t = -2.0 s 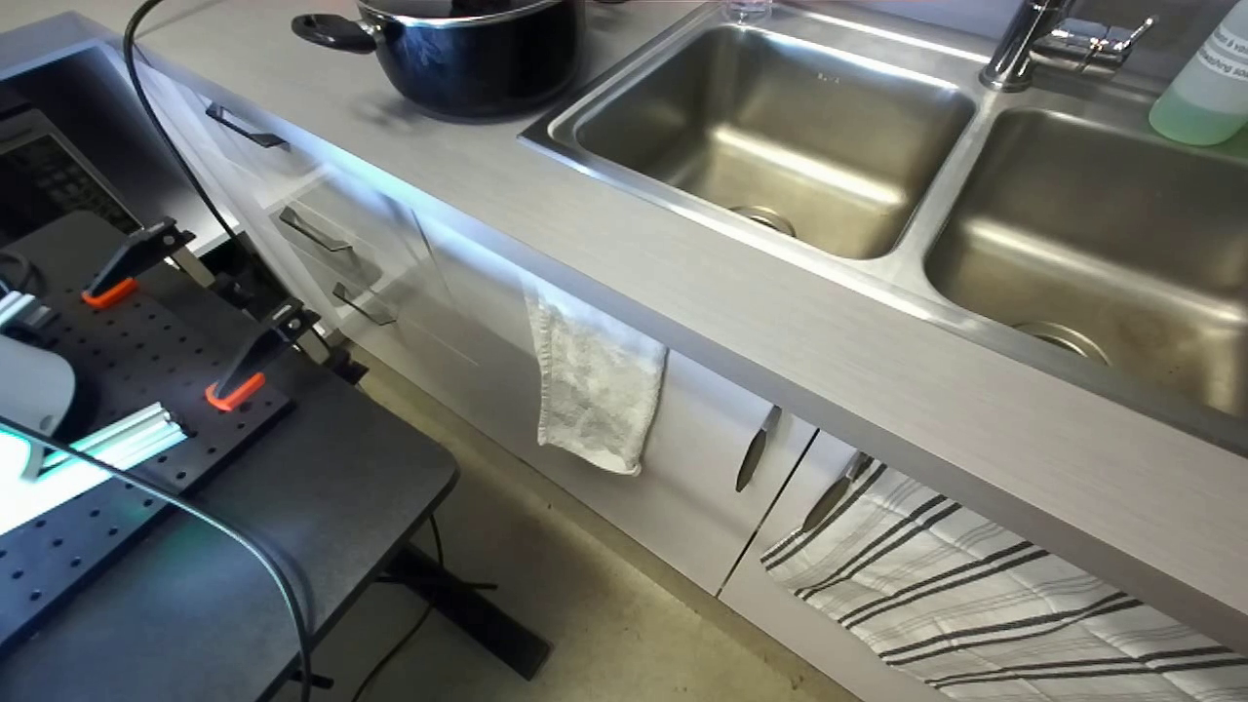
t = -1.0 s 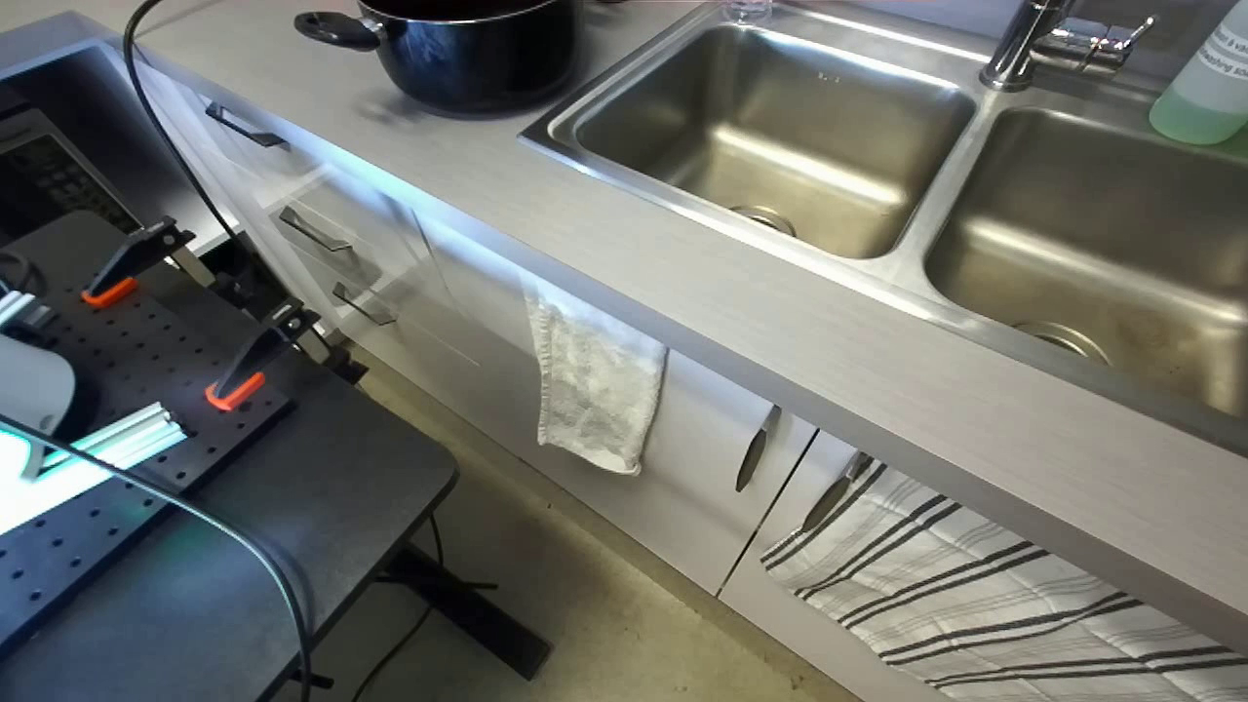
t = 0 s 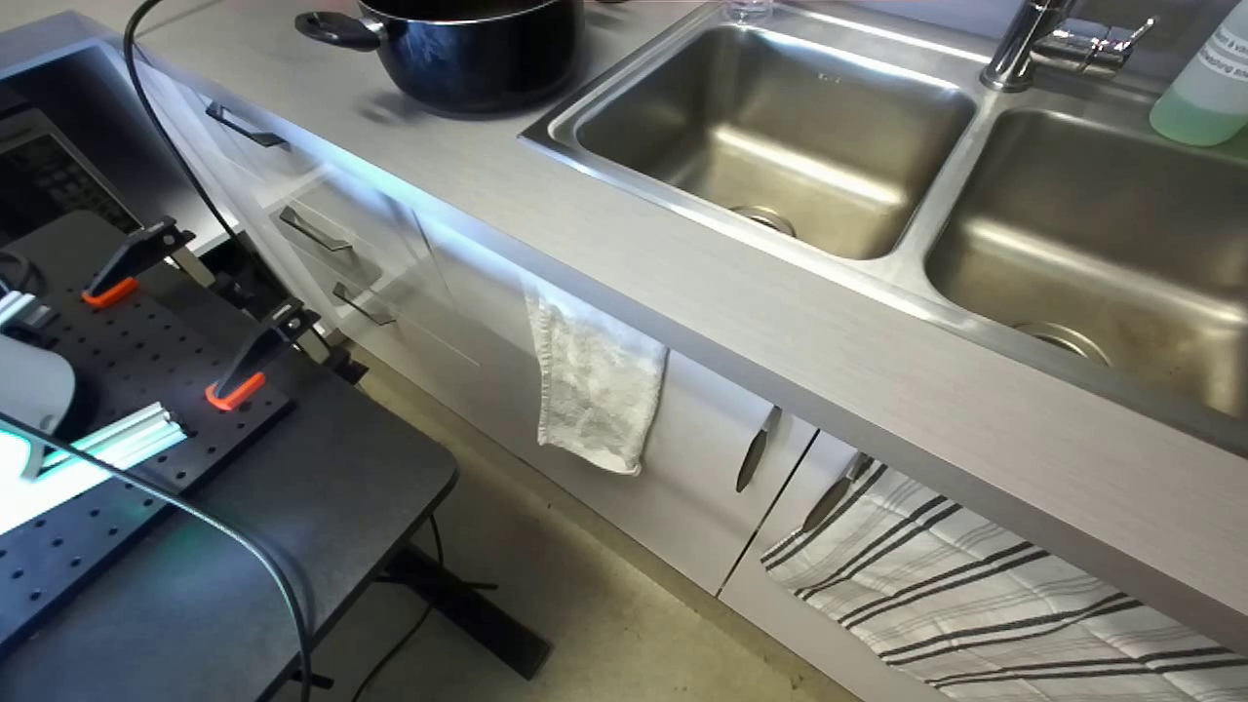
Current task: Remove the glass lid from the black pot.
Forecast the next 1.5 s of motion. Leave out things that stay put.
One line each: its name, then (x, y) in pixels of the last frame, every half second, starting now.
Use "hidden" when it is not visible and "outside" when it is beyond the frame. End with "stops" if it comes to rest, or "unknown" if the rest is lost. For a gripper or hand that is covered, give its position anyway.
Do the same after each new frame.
glass lid: hidden hidden (277, 29) (302, 47)

